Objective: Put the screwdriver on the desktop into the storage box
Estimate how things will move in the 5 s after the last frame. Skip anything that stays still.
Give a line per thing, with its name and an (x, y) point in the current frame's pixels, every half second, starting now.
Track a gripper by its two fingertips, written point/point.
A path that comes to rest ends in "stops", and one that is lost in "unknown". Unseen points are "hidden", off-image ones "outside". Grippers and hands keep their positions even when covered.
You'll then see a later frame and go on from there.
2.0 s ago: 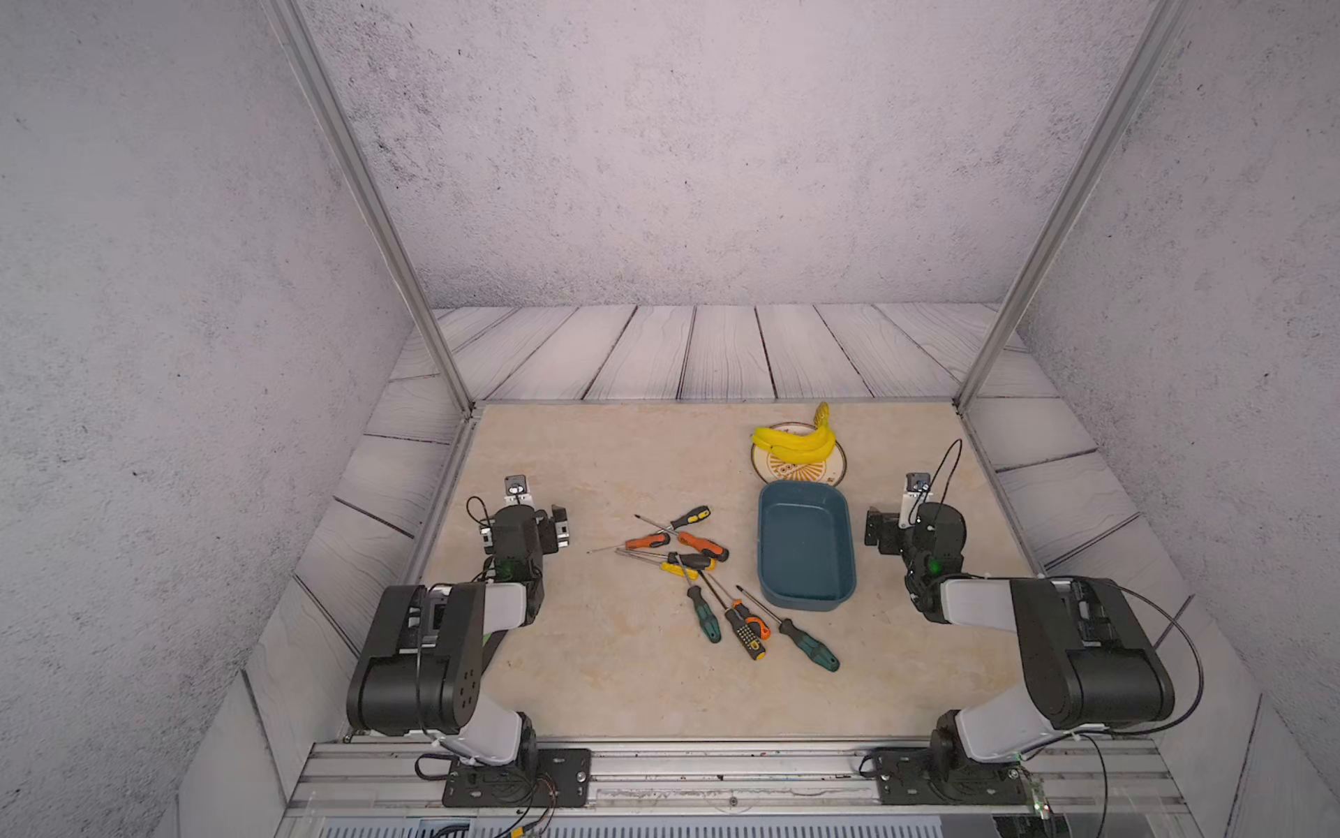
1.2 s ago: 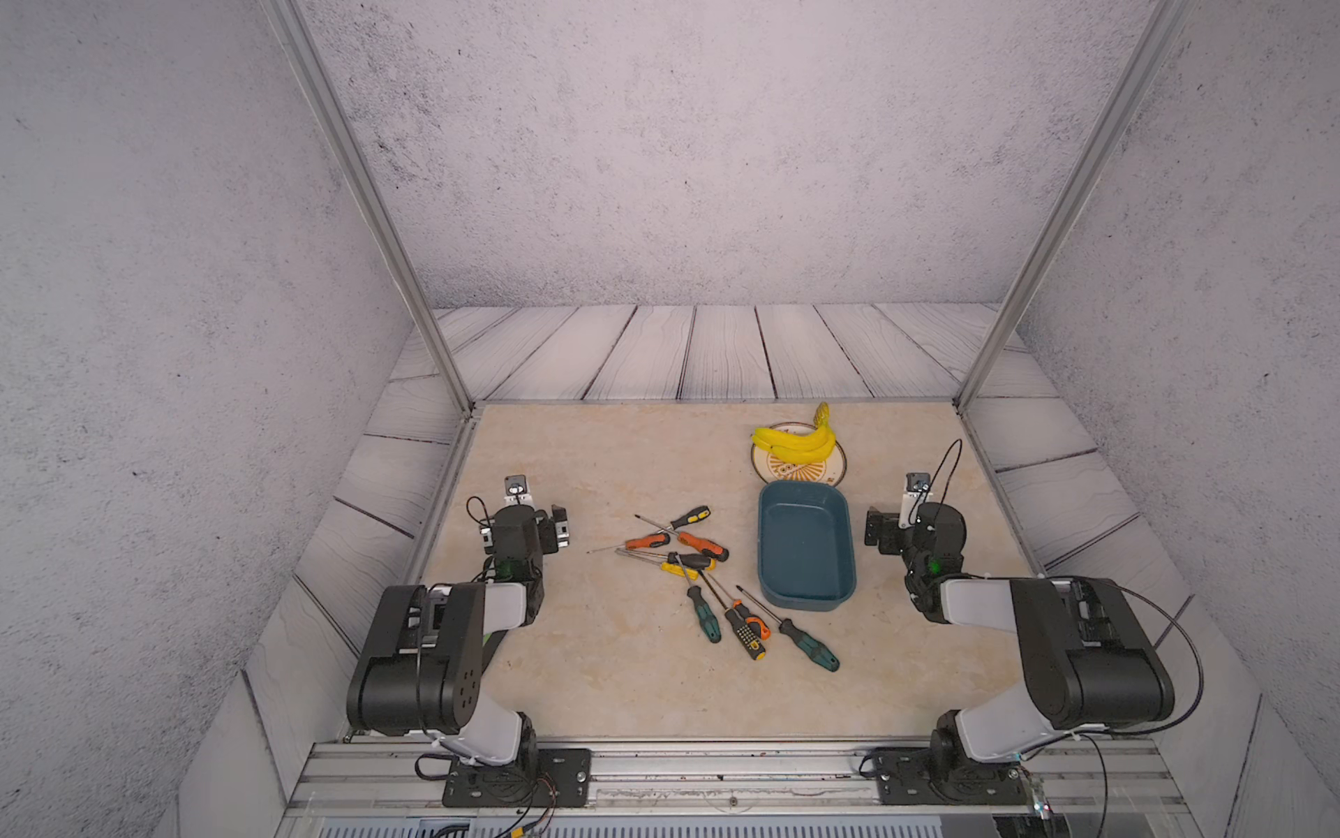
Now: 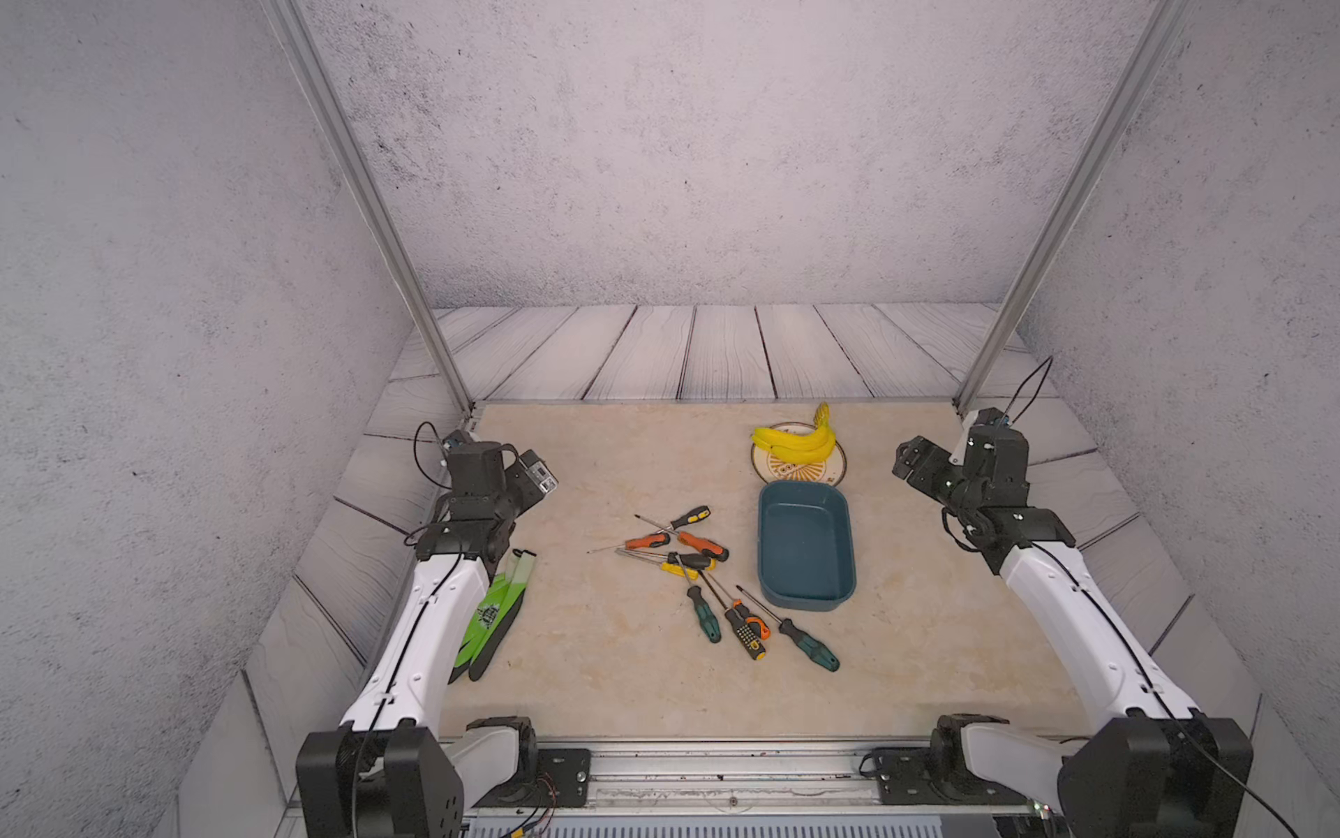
large green-handled screwdriver: (798, 637) (798, 637) (798, 637) (798, 637) (796, 637) (789, 639) (787, 635) (779, 607) (796, 564) (793, 550) (789, 548)
robot's left gripper: (498, 496)/(541, 464) (569, 566)/(612, 541) (594, 604)/(635, 582) (608, 608)/(650, 588) stops
robot's right gripper: (899, 447)/(942, 472) (840, 516)/(872, 531) (817, 613)/(851, 619) (805, 646)/(838, 643) (796, 652)/(824, 644) (793, 660)/(817, 649) (793, 655)/(810, 646) (783, 631)/(800, 621) (791, 583)/(809, 579) (786, 554)/(802, 563) (777, 554)/(791, 564)

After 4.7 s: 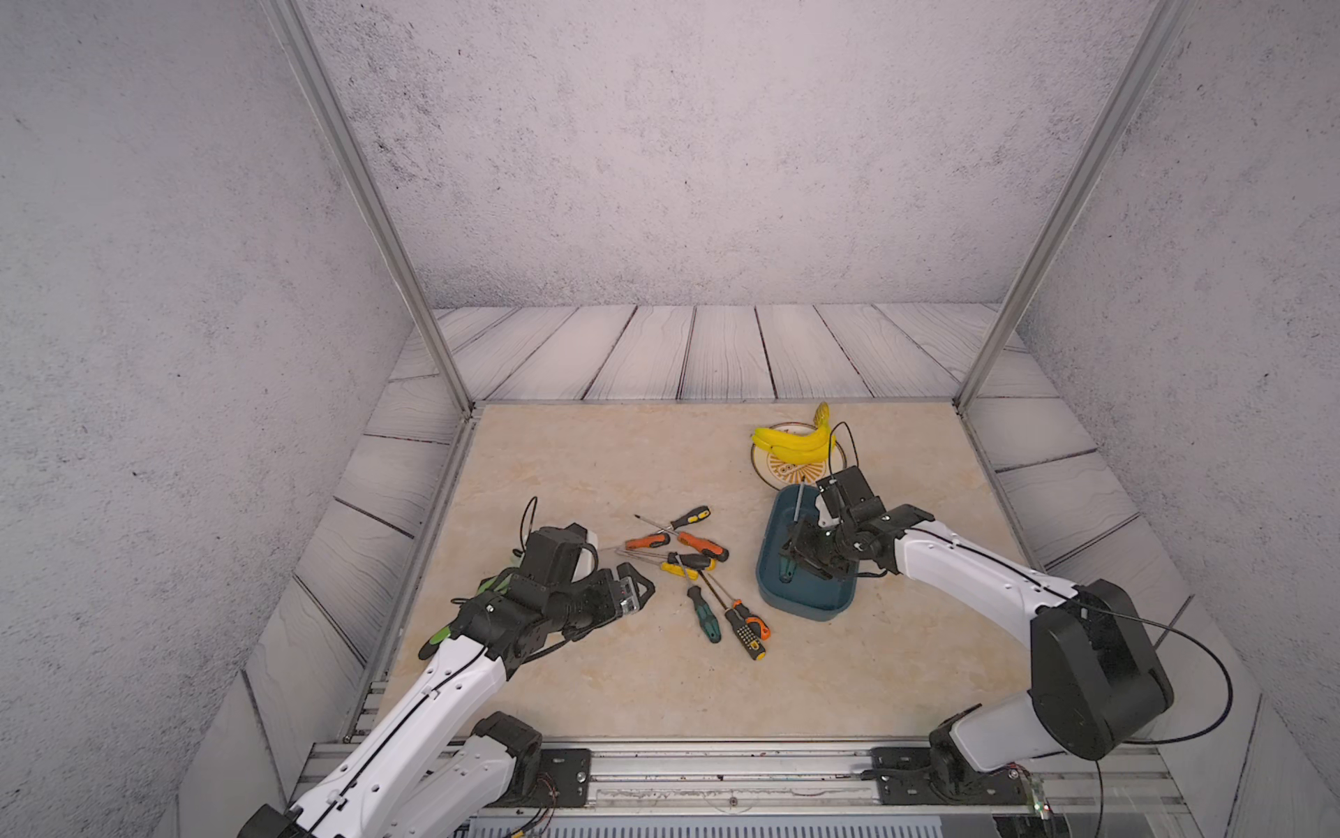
robot's left gripper: (612, 609)/(653, 588) (612, 609)/(653, 588) (613, 610)/(654, 589) (614, 610)/(655, 589) (616, 612)/(657, 591) (616, 614)/(656, 593) (616, 616)/(656, 595) (619, 621)/(659, 602) (624, 614)/(667, 596) (593, 616)/(640, 597) (588, 625)/(635, 604)
robot's right gripper: (780, 551)/(794, 560) (775, 558)/(789, 568) (767, 558)/(789, 573) (802, 537)/(829, 552) (847, 558)/(875, 573) (838, 554)/(855, 561) (842, 554)/(853, 556) (842, 542)/(868, 546) (802, 568)/(826, 565) (748, 617)/(768, 609) (732, 643)/(753, 634)

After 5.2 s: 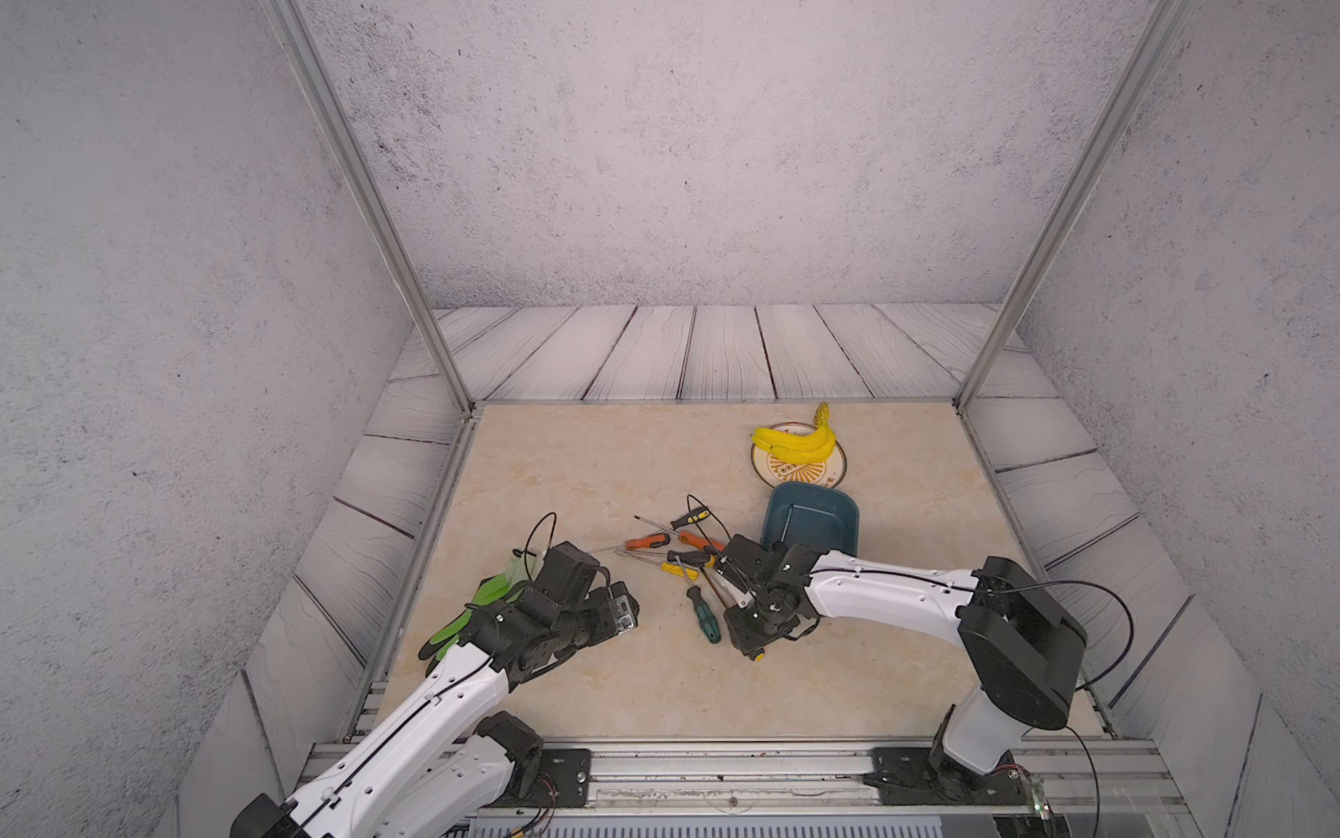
black and yellow screwdriver: (735, 622) (735, 622) (741, 618) (754, 602) (781, 570) (816, 556) (807, 549) (801, 551) (793, 559) stops
robot's left gripper: (590, 628)/(636, 607) (594, 629)/(639, 608) (595, 629)/(640, 608) (599, 630)/(644, 609) (630, 617)/(673, 599) (681, 602)/(723, 594) (680, 605)/(723, 598) (676, 609)/(719, 601) (674, 611)/(718, 603) (667, 609)/(711, 601) (629, 603)/(674, 589)
robot's right gripper: (733, 644)/(753, 634) (736, 649)/(755, 639) (742, 647)/(756, 640) (757, 636)/(771, 629) (779, 600)/(794, 596) (808, 573)/(823, 576) (793, 566)/(807, 571) (789, 568)/(802, 574) (780, 559)/(801, 569) (785, 550)/(807, 560) (784, 562)/(807, 567)

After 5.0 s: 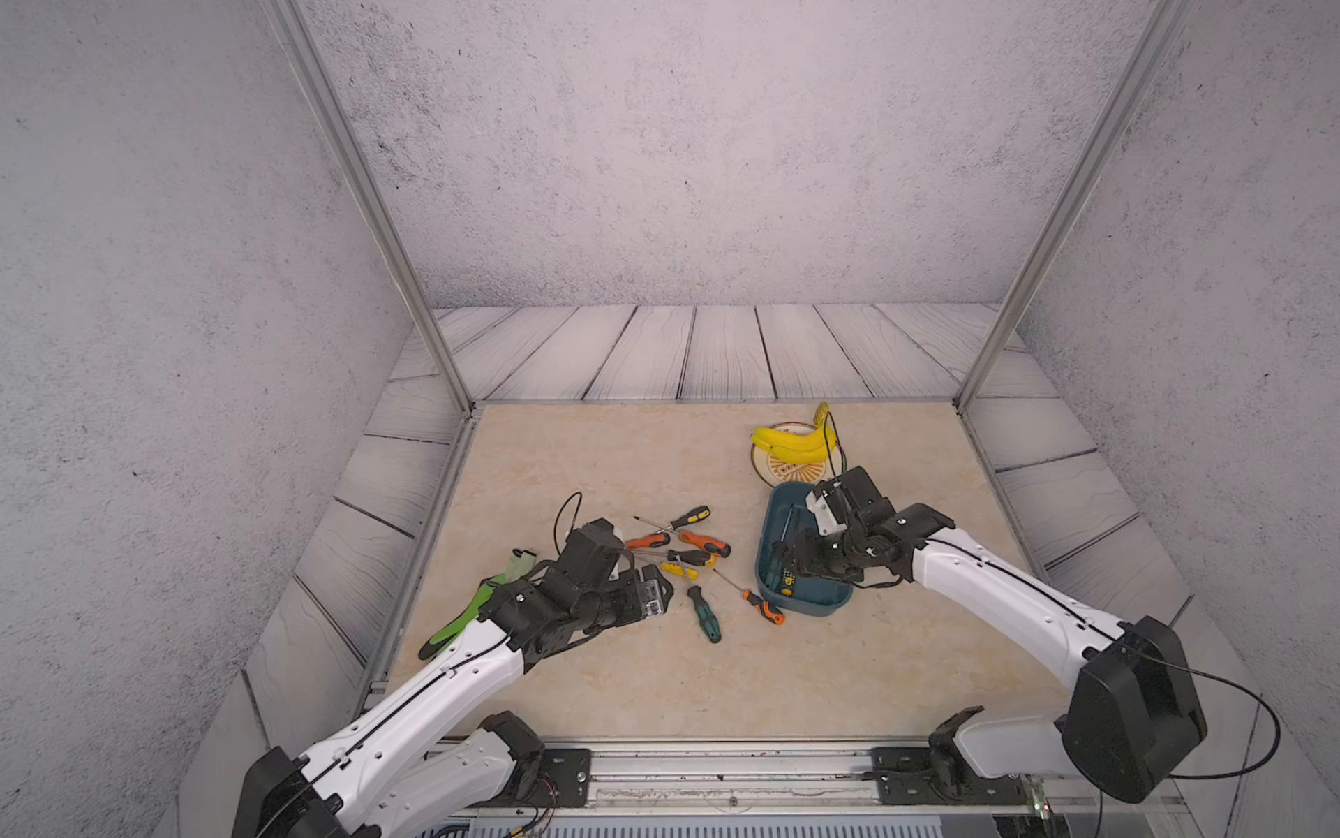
green-handled screwdriver: (701, 608) (701, 608) (701, 608) (701, 608) (701, 608) (704, 604) (712, 592) (742, 570) (791, 558) (816, 555) (815, 557)
robot's left gripper: (626, 604)/(671, 589) (593, 629)/(637, 608) (585, 635)/(627, 610) (586, 640)/(628, 615) (586, 641)/(628, 616) (585, 641)/(627, 616) (589, 639)/(630, 614) (626, 624)/(666, 603) (673, 609)/(715, 595) stops
robot's right gripper: (783, 564)/(806, 569) (740, 605)/(764, 601) (709, 618)/(732, 610) (697, 622)/(720, 613) (696, 625)/(717, 616) (698, 624)/(714, 617) (706, 612)/(722, 605) (737, 591)/(754, 586) (795, 570)/(812, 570) (806, 564)/(822, 569) (804, 563)/(820, 569)

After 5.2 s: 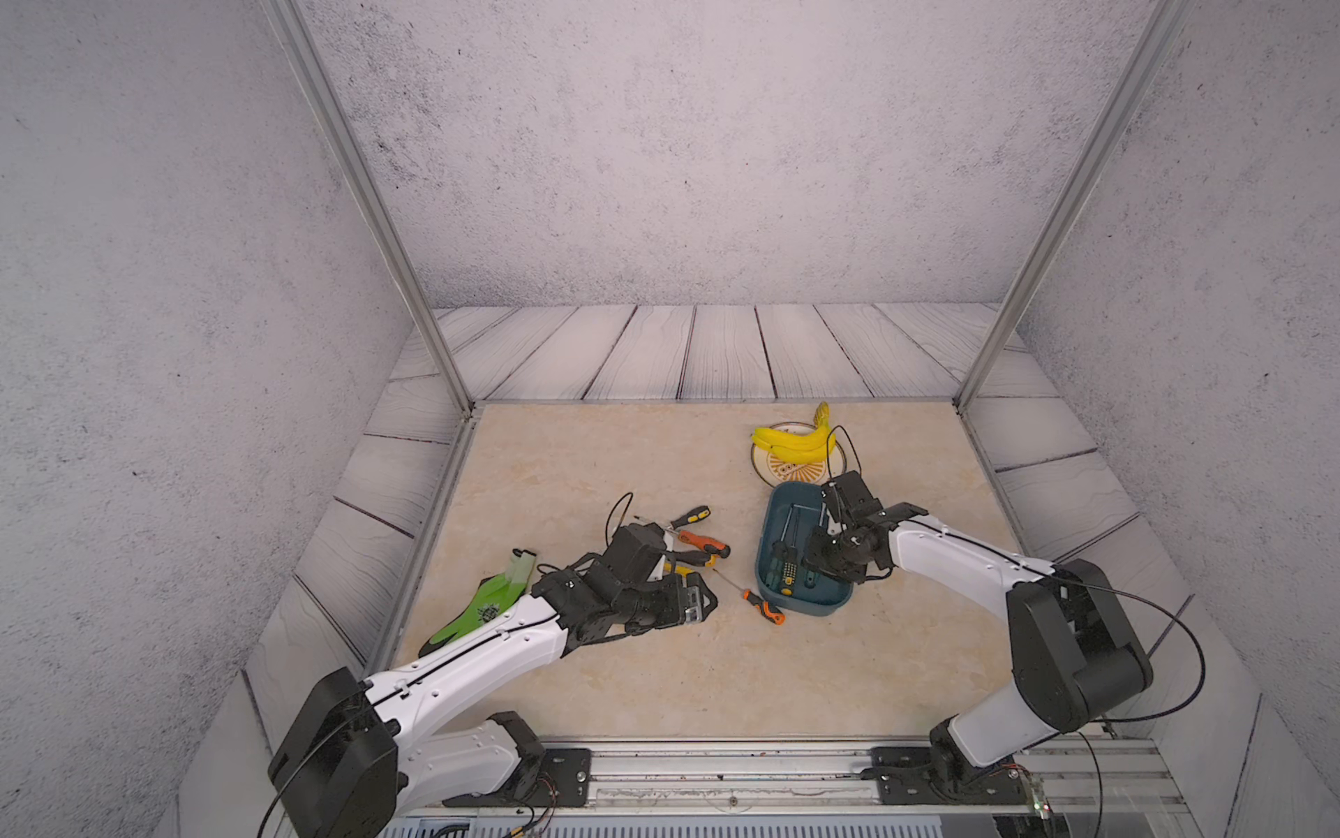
robot's left gripper: (673, 613)/(716, 603) (669, 617)/(713, 607) (665, 615)/(709, 605) (650, 609)/(694, 597) (635, 616)/(680, 602) (623, 623)/(668, 608) stops
robot's right gripper: (803, 563)/(819, 569) (798, 563)/(819, 572) (800, 559)/(822, 568) (796, 573)/(819, 576) (781, 603)/(804, 599) (774, 629)/(797, 622) (769, 635)/(795, 626) (765, 627)/(790, 616) (758, 619)/(780, 609) (746, 617)/(766, 608) (741, 615)/(758, 607)

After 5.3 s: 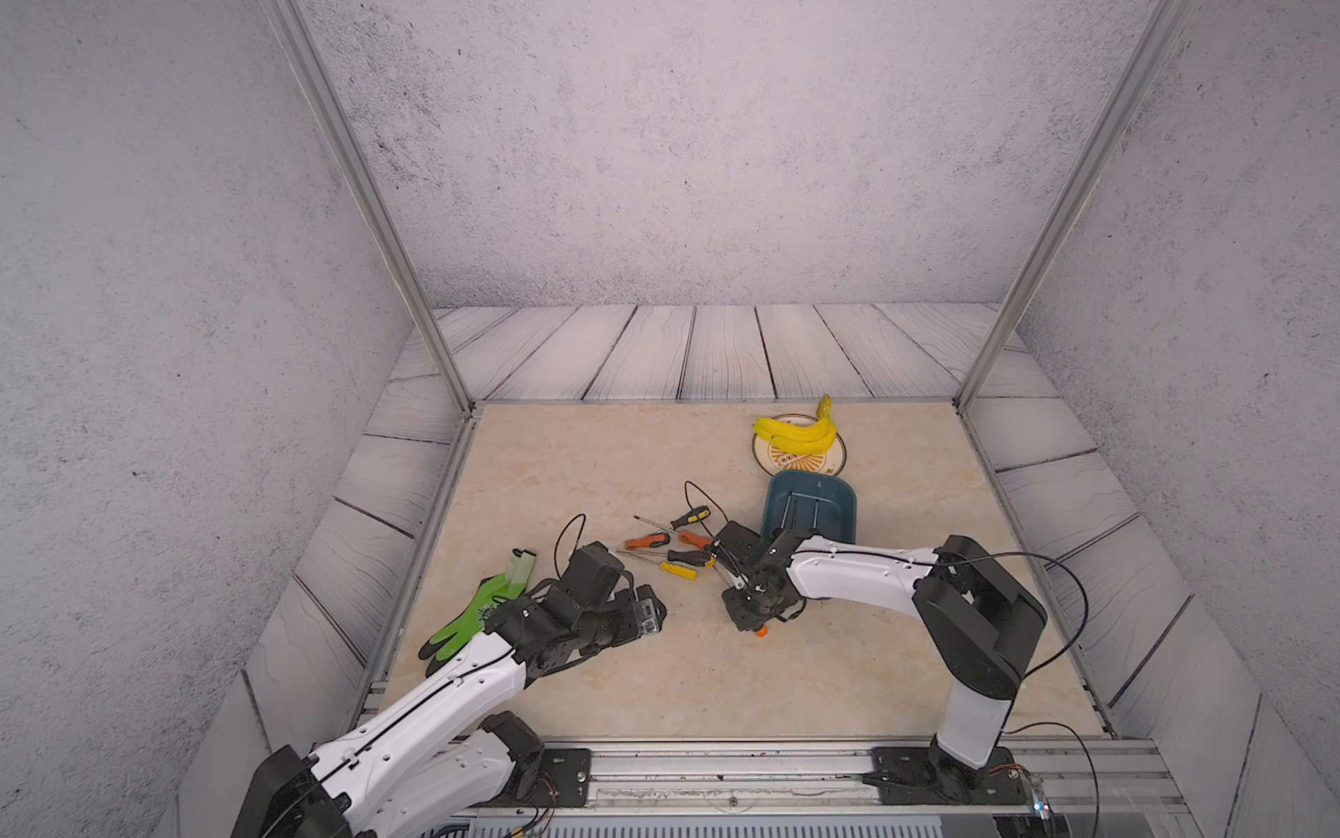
orange and black screwdriver: (743, 608) (751, 617) (768, 615) (786, 594) (815, 561) (830, 547) stops
robot's left gripper: (620, 628)/(664, 611) (619, 627)/(663, 610) (630, 627)/(674, 611) (654, 612)/(697, 600) (679, 596)/(722, 587) (678, 599)/(722, 591) (674, 604)/(718, 595) (672, 605)/(716, 597) (667, 606)/(711, 596) (651, 609)/(695, 596) (631, 605)/(666, 590)
robot's right gripper: (739, 618)/(752, 612) (749, 630)/(761, 624) (761, 624)/(772, 619) (776, 598)/(787, 594) (810, 562)/(822, 562) (822, 551)/(833, 553) (826, 549)/(837, 552) (820, 548)/(840, 553) (819, 536)/(839, 542) (821, 534)/(841, 539) (829, 567)/(849, 569)

